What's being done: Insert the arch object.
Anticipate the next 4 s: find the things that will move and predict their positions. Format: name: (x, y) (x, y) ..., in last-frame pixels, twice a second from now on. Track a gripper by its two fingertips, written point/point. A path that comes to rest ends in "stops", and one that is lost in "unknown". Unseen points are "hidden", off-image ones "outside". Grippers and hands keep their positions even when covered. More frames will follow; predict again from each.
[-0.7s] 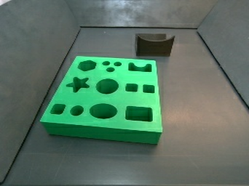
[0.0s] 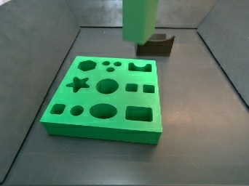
green arch peg: (140, 16) (138, 19) (136, 23) (137, 28) (140, 33) (143, 39) (144, 47) (141, 51) (135, 59)
green board with shaped holes: (107, 100) (107, 100) (107, 100) (107, 100) (107, 100) (107, 100) (107, 100) (107, 100) (101, 103)
robot gripper: outside outside (153, 24)/(125, 19) (153, 29)/(128, 23) (155, 36)/(131, 29) (156, 43)/(134, 33) (156, 50)/(135, 41) (153, 54)/(131, 44) (145, 62)/(126, 52)

